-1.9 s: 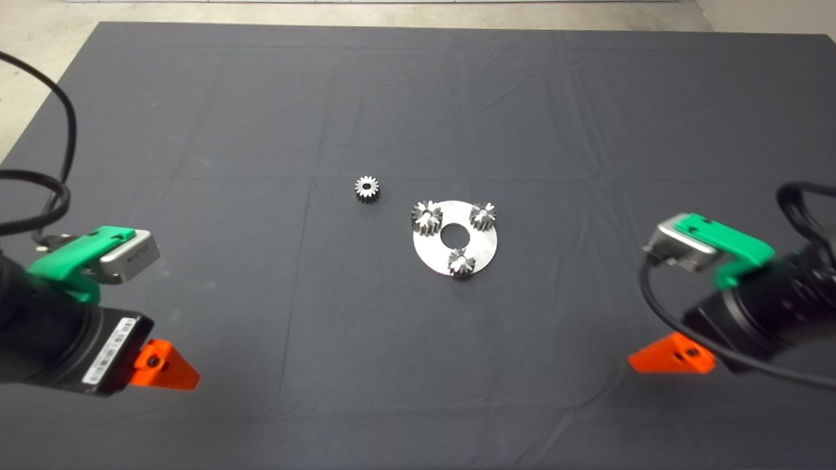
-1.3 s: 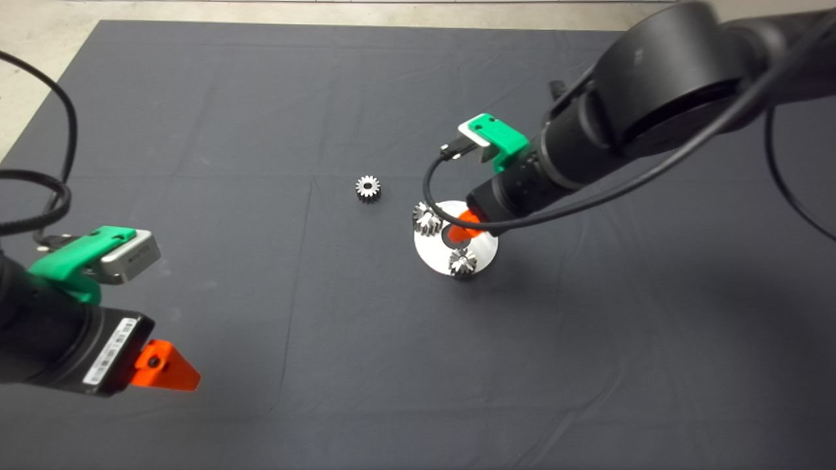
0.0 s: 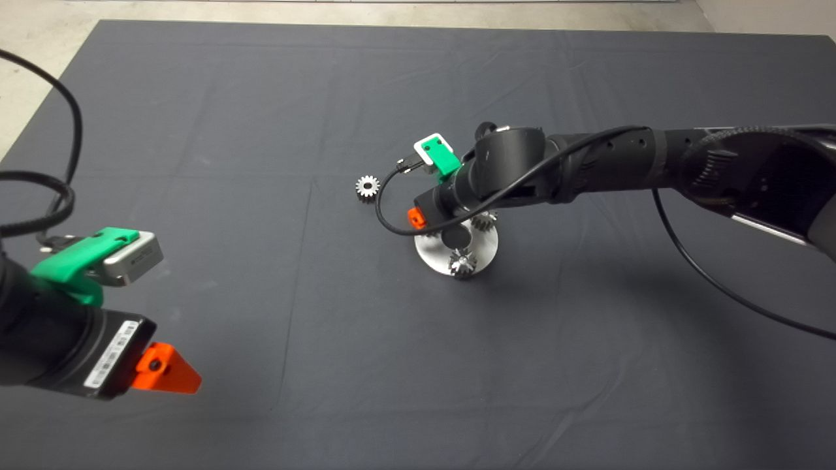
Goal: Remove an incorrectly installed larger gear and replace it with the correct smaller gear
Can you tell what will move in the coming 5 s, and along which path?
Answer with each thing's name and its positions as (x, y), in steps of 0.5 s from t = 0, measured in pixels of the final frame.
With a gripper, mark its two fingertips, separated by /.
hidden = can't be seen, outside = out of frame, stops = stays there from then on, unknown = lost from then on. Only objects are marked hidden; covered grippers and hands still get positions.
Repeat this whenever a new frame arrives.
right gripper: (414, 225)/(447, 215) (413, 224)/(446, 214) (413, 232)/(445, 222) (413, 235)/(445, 225) (409, 236)/(441, 225) (407, 234)/(440, 223) (405, 231)/(437, 221) (405, 231)/(435, 221) (408, 231)/(433, 222) stops

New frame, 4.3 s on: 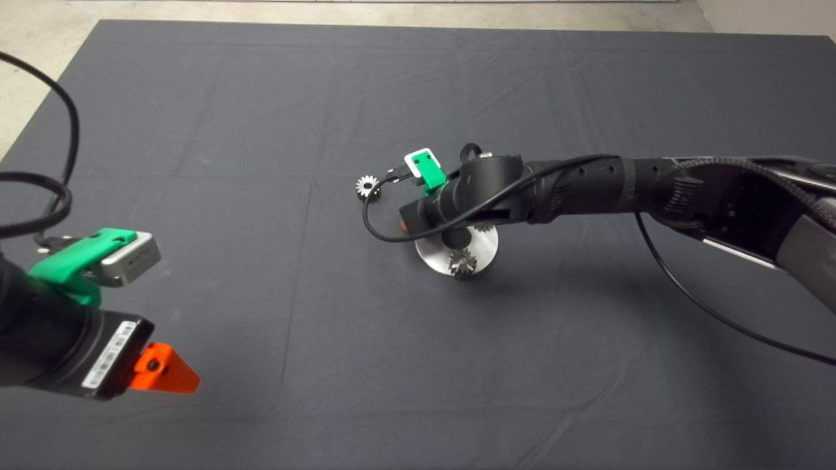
large silver gear: hidden hidden hidden (427, 218) (427, 218) (427, 218) (427, 218) (427, 218) hidden hidden (560, 201)
left gripper: (197, 386)/(191, 389) (197, 386)/(191, 389) (197, 386)/(191, 389) (197, 386)/(191, 389) (197, 386)/(191, 389) (197, 386)/(191, 389) (197, 386)/(191, 389) (198, 386)/(192, 389) (199, 386)/(192, 389) (210, 358)/(198, 357) (275, 291)/(224, 282)
right gripper: (411, 228)/(432, 221) (417, 223)/(430, 218) (418, 226)/(426, 223) (420, 226)/(428, 223) (421, 224)/(430, 222) (421, 223)/(431, 219) (421, 223)/(431, 219) (421, 223)/(431, 219) (418, 214)/(428, 210) (434, 202)/(444, 198) (507, 202)/(517, 198)

